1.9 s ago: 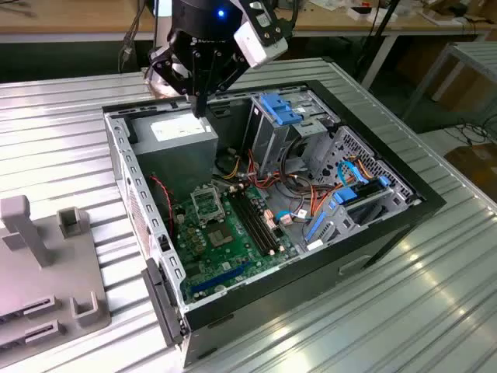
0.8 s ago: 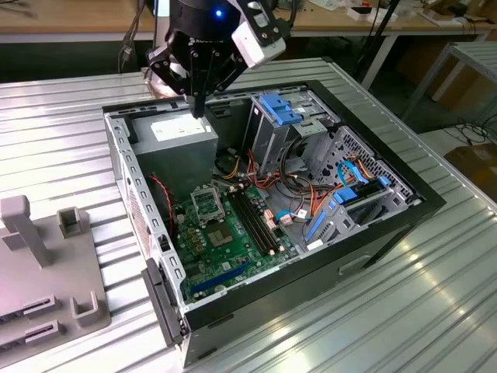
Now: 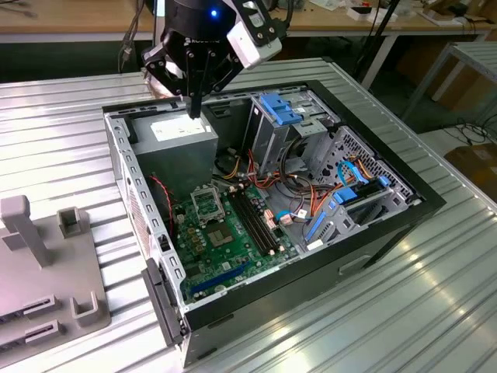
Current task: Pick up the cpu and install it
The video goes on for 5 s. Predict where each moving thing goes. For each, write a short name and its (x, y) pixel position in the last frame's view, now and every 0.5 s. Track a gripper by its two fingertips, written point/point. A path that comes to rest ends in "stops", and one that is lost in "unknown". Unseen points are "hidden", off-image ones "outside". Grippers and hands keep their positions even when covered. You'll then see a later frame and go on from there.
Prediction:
gripper: (193, 114)/(193, 114) (192, 115)/(192, 115) (191, 115)/(191, 115) (190, 115)/(190, 115) (189, 115)/(189, 115) (189, 115)/(188, 115) (187, 115)/(187, 115) (186, 115)/(186, 115) stops

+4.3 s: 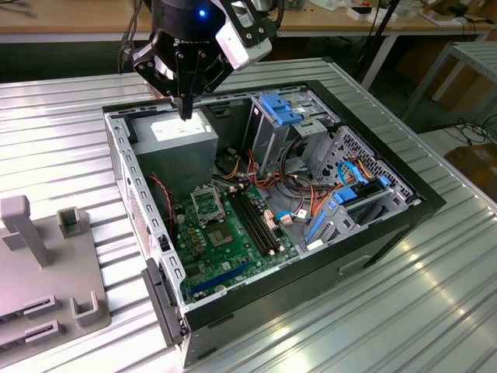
gripper: (185, 116)/(184, 116) (184, 116)/(183, 116) (183, 116)/(182, 116) (182, 116)/(181, 116) (181, 116)/(180, 116) (180, 116)/(180, 116) (179, 116)/(179, 117) (178, 117)/(177, 117) (176, 117)/(176, 117) (174, 117)/(174, 117) (172, 118)/(172, 118)

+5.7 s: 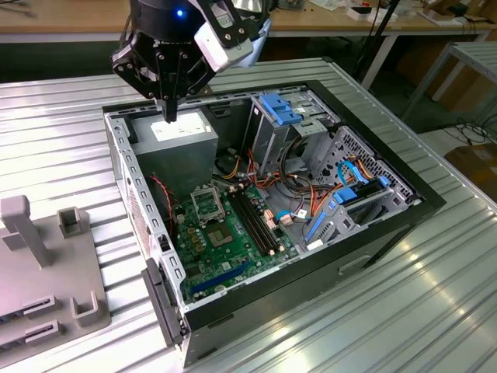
gripper: (170, 118)/(169, 118) (168, 118)/(167, 118) (166, 119)/(166, 119) (164, 119)/(164, 119) (162, 119)/(162, 119) (160, 120)/(160, 120) (158, 120)/(158, 120) (156, 120)/(155, 120) (154, 120)/(153, 120) (152, 121)/(151, 121) (150, 121)/(149, 121)

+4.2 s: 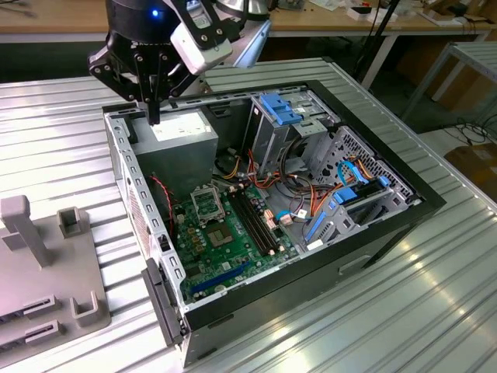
gripper: (153, 121)/(153, 121) (151, 121)/(150, 121) (149, 121)/(148, 121) (146, 122)/(146, 122) (144, 122)/(144, 122) (143, 122)/(142, 122) (141, 123)/(140, 123) stops

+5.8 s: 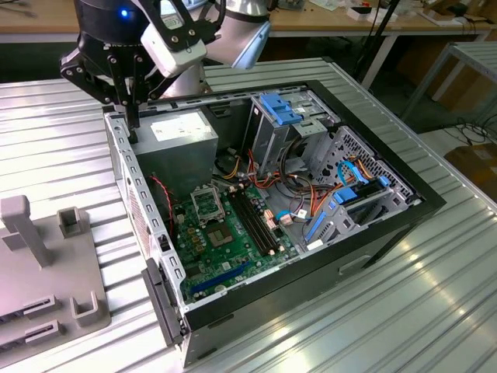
gripper: (133, 124)/(132, 124) (130, 124)/(130, 124) (128, 124)/(127, 125) (124, 125)/(124, 125) (121, 126)/(121, 126) (119, 126)/(118, 126) (118, 126)/(117, 126) (117, 126)/(116, 126) (115, 127)/(114, 127) (113, 127)/(112, 127) (110, 127)/(110, 127)

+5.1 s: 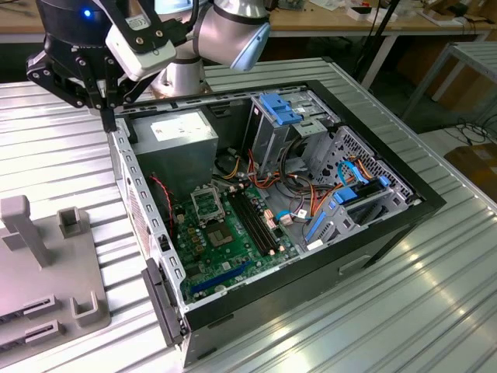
gripper: (110, 127)/(109, 127) (107, 128)/(107, 128) (104, 128)/(104, 128) (102, 129)/(101, 129) (99, 129)/(99, 129) (97, 129)/(97, 129) (95, 130)/(94, 130) (92, 130)/(91, 130) (89, 131)/(88, 132) (83, 133)/(83, 133) (80, 134)/(79, 134)

